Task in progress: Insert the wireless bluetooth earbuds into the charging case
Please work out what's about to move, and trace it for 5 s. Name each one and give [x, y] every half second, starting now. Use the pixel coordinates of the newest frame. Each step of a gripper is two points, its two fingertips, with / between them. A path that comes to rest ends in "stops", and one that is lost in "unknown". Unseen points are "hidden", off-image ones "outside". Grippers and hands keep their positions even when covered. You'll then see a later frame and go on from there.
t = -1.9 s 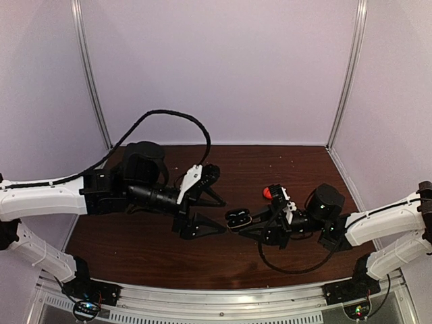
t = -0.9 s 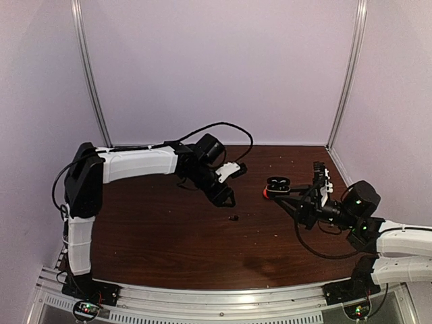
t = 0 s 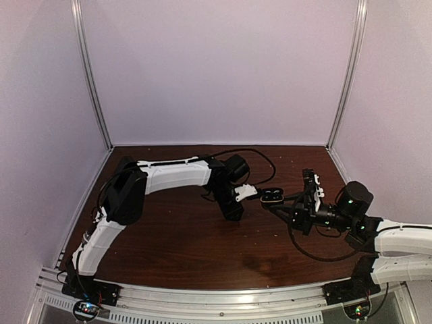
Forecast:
black charging case: [272, 198] [271, 198] [270, 199] [268, 200] [267, 200] [267, 200] [268, 198] [268, 190] [267, 177] [265, 169] [262, 171]
black earbud: [233, 219] [219, 227] [193, 243] [178, 250] [175, 251] [176, 251] [186, 241] [200, 196] [215, 152] [245, 156] [256, 161]
robot's left gripper: [235, 214]/[238, 221] [222, 225]/[224, 228] [191, 242]/[193, 245] [174, 246]/[180, 252] [175, 246]/[180, 253] [178, 248]/[181, 253] [185, 244]/[188, 248] [202, 185]/[206, 188] [212, 147]/[215, 150] [243, 149]/[246, 152] [254, 154]/[256, 159]
robot's right gripper: [271, 207]/[271, 202] [270, 208]/[271, 202] [268, 209]/[269, 204] [266, 210]/[267, 205] [266, 210]/[267, 205] [266, 210]/[267, 205] [267, 209]/[267, 204] [269, 198]/[271, 193] [263, 185]/[266, 180] [259, 176]/[264, 171] [256, 179]/[261, 173]

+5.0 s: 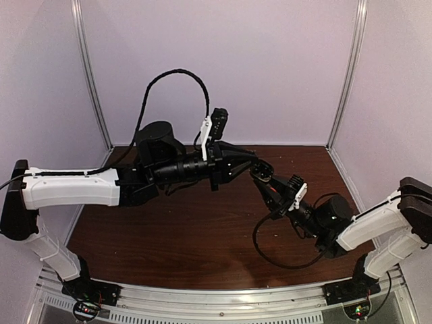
black charging case: [262, 171] [261, 172] [260, 172] [259, 173] [259, 172] [260, 172] [261, 171] [260, 172] [259, 173] [256, 176] [256, 184]
black earbud: [257, 161] [261, 166] [263, 171] [262, 174] [262, 174] [263, 174] [263, 173] [262, 174] [261, 175] [258, 178] [259, 187]
robot's left gripper: [254, 154]/[256, 159] [259, 161]/[261, 165] [262, 167]/[264, 171] [261, 169]/[263, 173] [259, 168]/[261, 172] [259, 169]/[261, 173] [260, 168]/[264, 174] [258, 169]/[264, 179] [255, 170]/[262, 181] [249, 160]/[257, 173] [223, 152]/[235, 172]
robot's right gripper: [256, 179]/[261, 173] [253, 180]/[259, 174] [252, 180]/[258, 174] [251, 180]/[257, 175] [251, 180]/[257, 175] [252, 180]/[257, 175] [253, 179]/[259, 174] [252, 180]/[258, 175] [251, 181]/[257, 176] [249, 184]/[254, 179] [252, 193]/[255, 186]

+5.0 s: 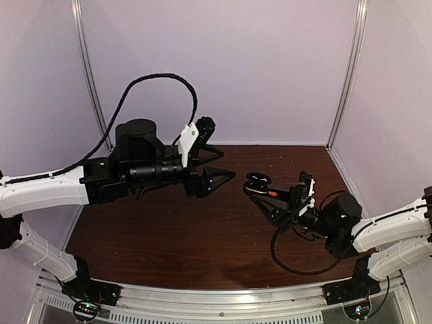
black charging case: [257, 184] [250, 198] [246, 207] [245, 209] [245, 209] [243, 205] [240, 206] [242, 205] [239, 190] [237, 188] [239, 197]
black earbud: [259, 188] hidden hidden hidden [248, 209] [248, 206] hidden hidden hidden hidden hidden
robot's left gripper: [223, 154]/[235, 175] [235, 173]/[240, 203] [244, 179]/[250, 206] [245, 181]/[255, 206] [242, 173]/[252, 200] [230, 182]/[234, 215] [240, 193]/[237, 230] [246, 211]/[238, 244] [209, 165]/[219, 192] [188, 155]/[208, 170] [177, 159]/[198, 171]
robot's right gripper: [252, 195]/[254, 188] [246, 215]/[247, 207] [243, 218]/[244, 211] [242, 221]/[243, 214] [243, 221]/[243, 214] [242, 216]/[243, 209] [240, 216]/[240, 210] [241, 212]/[241, 206] [241, 192]/[243, 189] [236, 193]/[239, 192] [237, 200]/[241, 199]

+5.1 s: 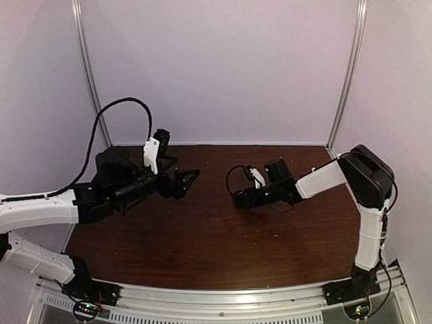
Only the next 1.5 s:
robot's left gripper: [176, 159]/[198, 171] [177, 161]/[199, 172] [141, 141]/[163, 141] [133, 181]/[154, 180]
robot's right gripper: [238, 200]/[242, 200] [236, 189]/[253, 187] [267, 149]/[286, 149] [292, 178]/[311, 181]

